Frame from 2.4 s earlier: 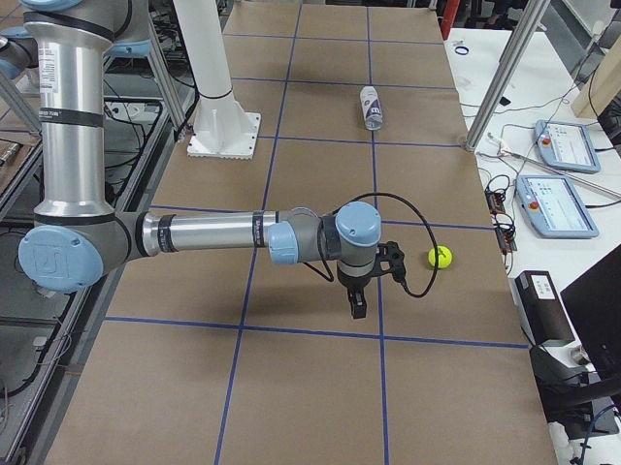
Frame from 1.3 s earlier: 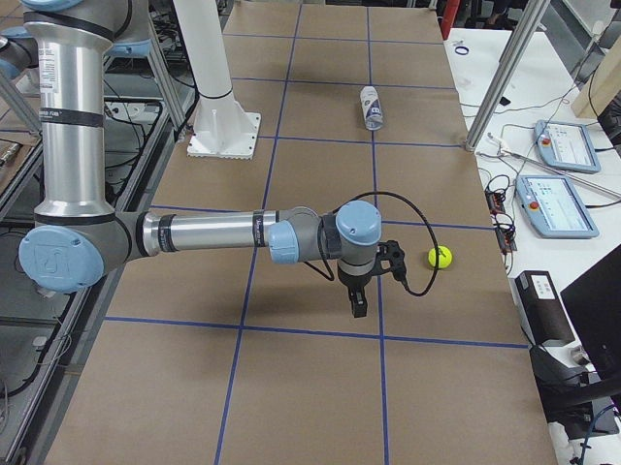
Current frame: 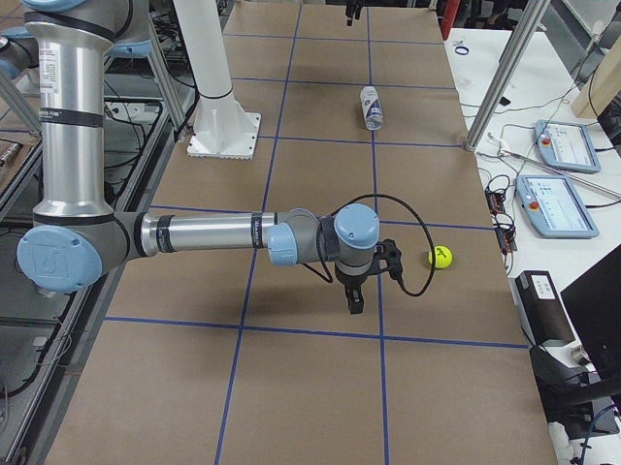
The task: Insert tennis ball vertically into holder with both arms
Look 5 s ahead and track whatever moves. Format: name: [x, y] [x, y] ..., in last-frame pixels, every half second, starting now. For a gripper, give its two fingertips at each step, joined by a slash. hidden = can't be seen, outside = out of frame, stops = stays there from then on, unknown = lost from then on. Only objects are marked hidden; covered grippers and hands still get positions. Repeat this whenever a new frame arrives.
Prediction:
robot's left gripper: [355, 21]/[348, 27] [365, 39]/[353, 43] [373, 65]/[356, 72] [374, 80]/[356, 88] [377, 92]/[357, 100] [380, 100]/[358, 104] [377, 108]/[356, 110] [381, 114]/[360, 118] [382, 116]/[361, 119] [383, 117]/[363, 121] [385, 119]/[364, 123]

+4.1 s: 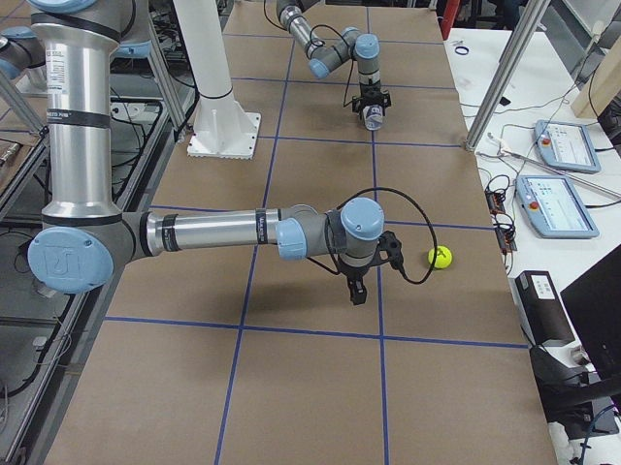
tennis ball can: [371, 108] [371, 108] [371, 108] [371, 108] [373, 108] [378, 107] [384, 105] [385, 104] [375, 105] [359, 108] [348, 111]
robot's left gripper: [382, 116]/[361, 120] [384, 118]/[363, 121] [385, 120]/[364, 123] [385, 121]/[365, 124] [384, 122]/[365, 125] [385, 123]/[368, 126] [398, 113]/[381, 120] [403, 101]/[386, 108] [396, 86]/[380, 92] [370, 88]/[354, 93] [358, 92]/[342, 97]
robot's right gripper: [346, 267]/[354, 298] [346, 267]/[354, 298] [346, 268]/[354, 298] [345, 267]/[354, 298] [346, 267]/[354, 298] [348, 266]/[357, 296] [349, 264]/[359, 295] [354, 261]/[365, 291] [358, 245]/[367, 274] [352, 219]/[355, 247] [344, 208]/[344, 233]

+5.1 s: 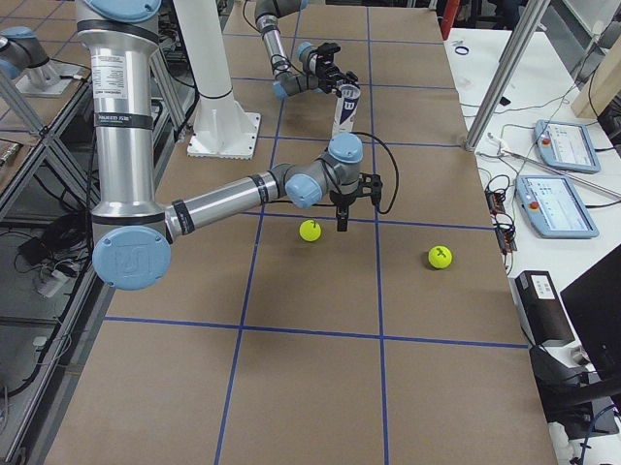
yellow tennis ball: [310, 231] [310, 231] [310, 231] [310, 231] [310, 231] [312, 226] [330, 191] [349, 156] [355, 121] [353, 103] [349, 91]
robot's right gripper: [342, 206]/[342, 230] [329, 207]/[330, 230] [316, 215]/[317, 237] [311, 217]/[311, 238] [310, 222]/[310, 243] [311, 224]/[310, 239] [330, 197]/[329, 212] [353, 152]/[350, 167] [358, 115]/[354, 129] [356, 99]/[352, 114] [352, 88]/[347, 103]

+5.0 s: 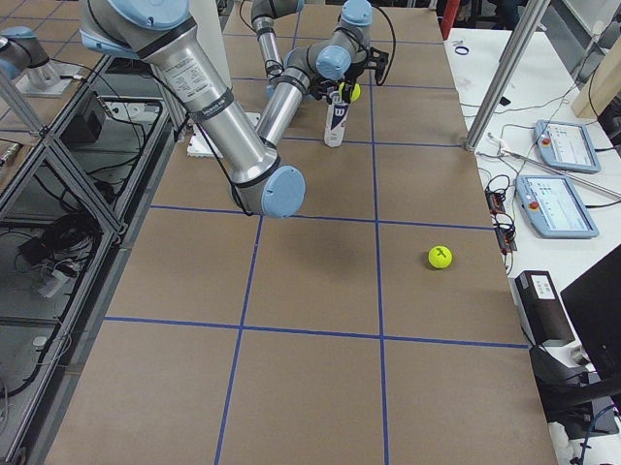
yellow tennis ball: [349, 91] [346, 90] [342, 90] [339, 89] [338, 89] [336, 108] [335, 126] [334, 137] stops
robot's right gripper: [352, 88]/[347, 103] [344, 87]/[339, 101] [341, 86]/[337, 100] [341, 86]/[337, 99] [340, 86]/[336, 100] [341, 85]/[335, 102] [342, 85]/[336, 104] [365, 114]/[359, 132] [418, 181]/[413, 201] [442, 231]/[437, 250] [444, 241]/[436, 260]

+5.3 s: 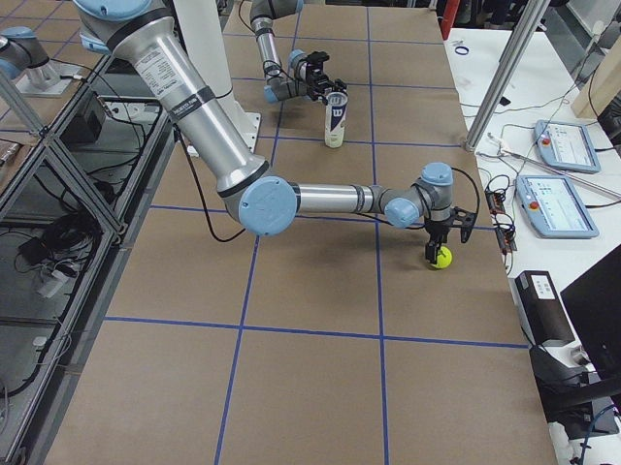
yellow tennis ball: [440, 257] [441, 246] [441, 234] [391, 150] [369, 124] [351, 108] [333, 91] [334, 106] [335, 121] stops
robot's left gripper: [345, 99]/[327, 105] [345, 99]/[327, 105] [345, 99]/[327, 105] [346, 99]/[327, 105] [346, 99]/[327, 105] [345, 99]/[328, 105] [345, 99]/[328, 105] [346, 99]/[329, 105] [346, 99]/[329, 104] [346, 97]/[327, 103] [343, 76]/[325, 80]
robot's right gripper: [443, 244]/[434, 263] [441, 248]/[433, 266] [440, 228]/[433, 241] [395, 145]/[385, 157] [350, 93]/[339, 104] [337, 85]/[326, 97] [335, 86]/[325, 98] [334, 87]/[324, 98] [337, 84]/[323, 100] [338, 86]/[324, 102] [349, 102]/[335, 118]

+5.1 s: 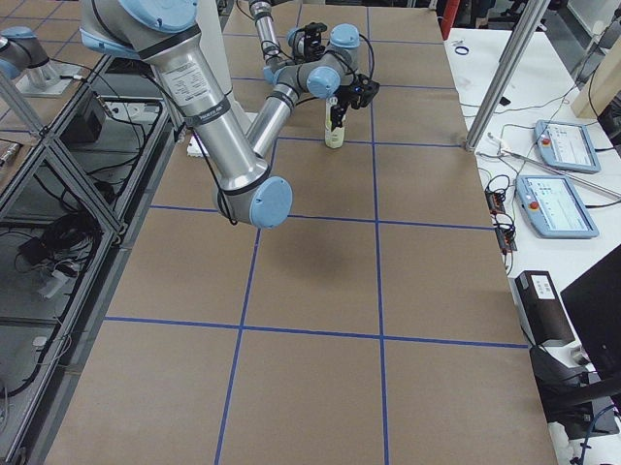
robot's left gripper: [346, 67]/[327, 72] [377, 53]/[365, 61] [405, 42]/[398, 55] [412, 29]/[408, 42] [399, 14]/[399, 24] [380, 4]/[380, 12] outside/[369, 1] outside outside outside/[360, 1] outside/[352, 2]
robot's right gripper: [353, 111]/[340, 128] [367, 156]/[358, 174] [384, 199]/[379, 219] [392, 227]/[389, 250] [387, 255]/[387, 283] [381, 275]/[384, 306] [380, 276]/[384, 308] [379, 278]/[382, 310] [370, 288]/[378, 319] stops

